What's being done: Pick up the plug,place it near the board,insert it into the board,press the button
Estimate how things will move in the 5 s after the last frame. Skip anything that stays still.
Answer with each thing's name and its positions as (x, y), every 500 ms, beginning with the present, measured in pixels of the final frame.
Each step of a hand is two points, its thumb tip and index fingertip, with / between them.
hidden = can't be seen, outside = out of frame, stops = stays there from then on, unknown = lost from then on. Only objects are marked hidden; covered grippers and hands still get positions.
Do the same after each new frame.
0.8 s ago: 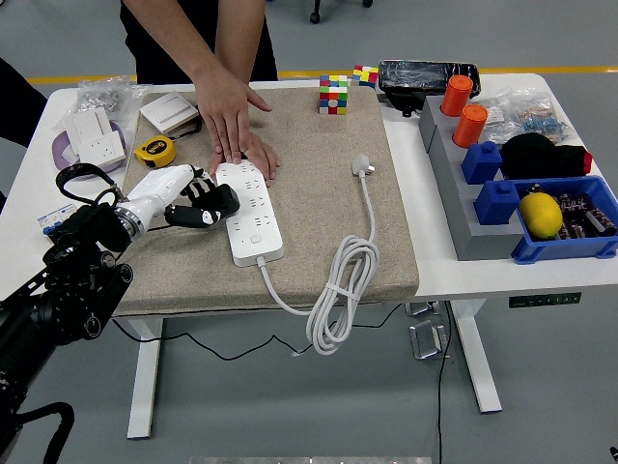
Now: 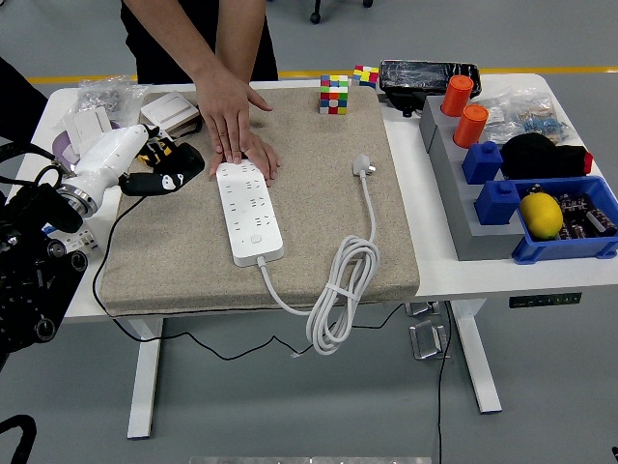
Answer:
black power adapter plug: (180, 165) (173, 194) (178, 211) (179, 218) (177, 222) stops
left robot hand: (184, 179)/(177, 148) (180, 207)/(170, 180) (183, 223)/(176, 196) (184, 229)/(179, 202) (183, 232)/(181, 196) (191, 185)/(172, 144) (163, 147)/(166, 127) (115, 139)/(162, 144) (98, 132)/(150, 137) (96, 118)/(133, 114) (110, 122)/(141, 122)
human hand on the left: (270, 109)/(244, 151) (271, 109)/(244, 151) (271, 109)/(244, 151) (271, 109)/(244, 151) (271, 109)/(244, 151) (271, 110)/(244, 151) (226, 70)/(208, 97) (170, 26)/(162, 33) (185, 63)/(177, 67) (192, 62)/(187, 66) (192, 64)/(186, 66)
human hand on the right: (210, 175)/(268, 184) (210, 175)/(268, 184) (210, 175)/(268, 184) (210, 175)/(268, 184) (210, 175)/(268, 184) (210, 175)/(268, 184) (213, 163)/(271, 180) (222, 123)/(270, 144) (248, 30)/(259, 30) (263, 42)/(274, 46) (254, 45)/(264, 51)

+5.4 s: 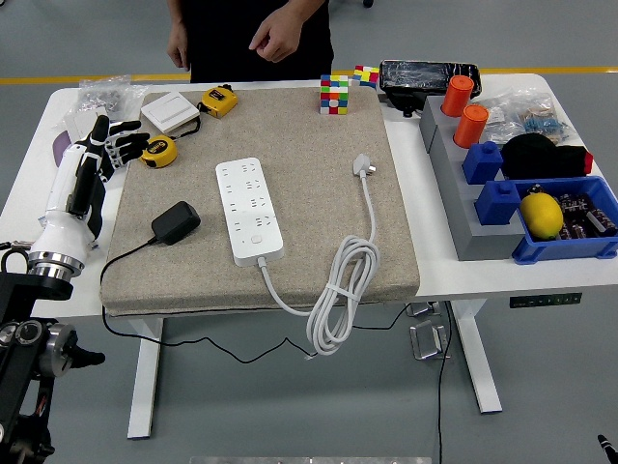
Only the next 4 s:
left robot hand: (103, 117)/(139, 124) (124, 127)/(142, 140) (157, 148)/(154, 138) (154, 143)/(151, 126) (145, 139)/(154, 126) (147, 141)/(154, 128) (149, 146)/(149, 131) stops
right robot hand: (600, 436)/(616, 462) (601, 440)/(616, 462) (601, 439)/(616, 462) (600, 438)/(616, 462) (600, 438)/(616, 462) (598, 441)/(616, 462) (593, 444)/(614, 462) stops
human hand on the left: (186, 67)/(181, 67) (188, 67)/(182, 68) (190, 65)/(184, 66) (194, 69)/(188, 72) (196, 76)/(189, 79) (184, 75)/(178, 77) (164, 75)/(158, 77) (163, 79)/(157, 83) (165, 79)/(159, 83)
human hand on the right: (251, 47)/(260, 52) (264, 71)/(272, 75) (272, 82)/(284, 86) stops

